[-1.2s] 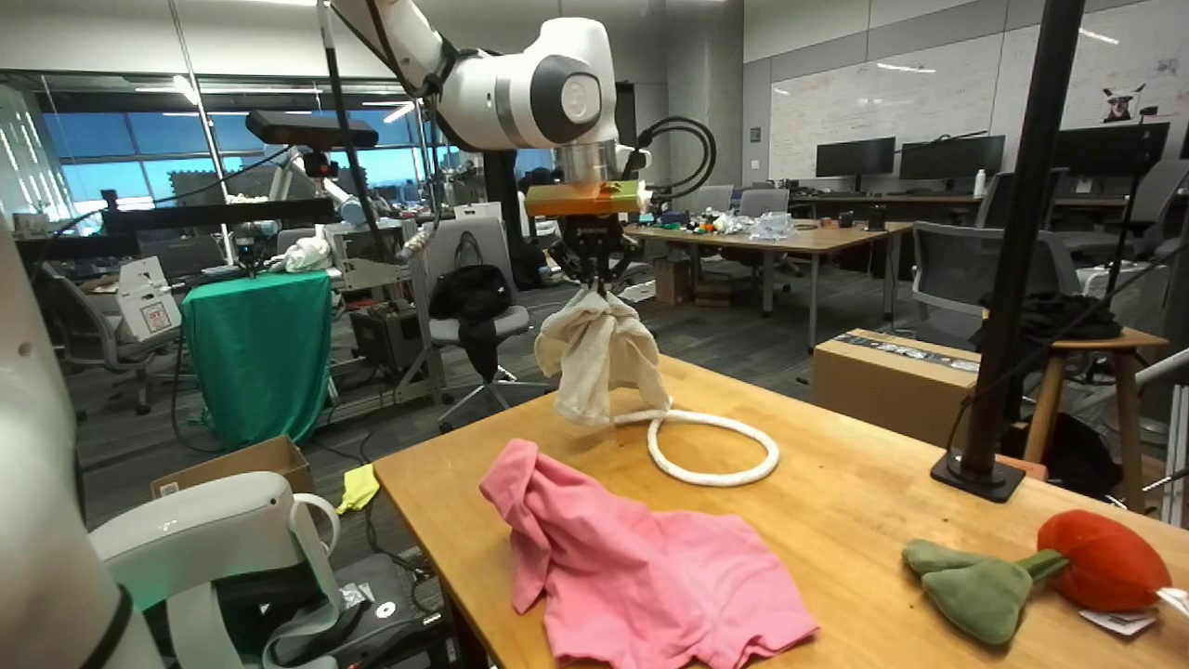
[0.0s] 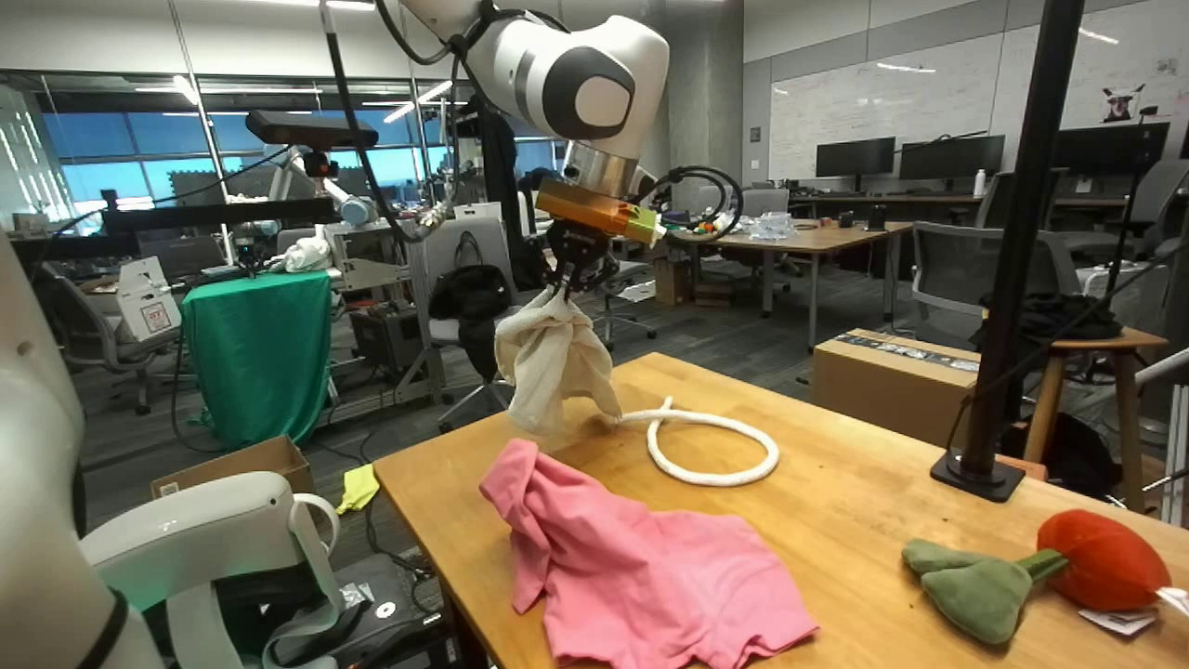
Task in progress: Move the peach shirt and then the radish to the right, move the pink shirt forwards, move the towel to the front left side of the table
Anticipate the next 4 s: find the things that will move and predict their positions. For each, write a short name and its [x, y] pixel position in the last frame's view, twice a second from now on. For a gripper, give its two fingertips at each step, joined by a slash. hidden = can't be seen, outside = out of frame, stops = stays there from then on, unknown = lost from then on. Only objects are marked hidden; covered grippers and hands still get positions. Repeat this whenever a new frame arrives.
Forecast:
cream towel: [552, 364] [525, 343] [495, 354] [466, 370] [463, 378] [471, 400] [482, 431] stops
gripper: [561, 312]/[555, 310] [536, 289]/[529, 287] [508, 304]/[502, 302] [479, 323]/[473, 321] [472, 329]/[466, 326] [473, 332]/[467, 329] [492, 336]/[456, 319] [536, 341]/[478, 321] [614, 318]/[550, 314]

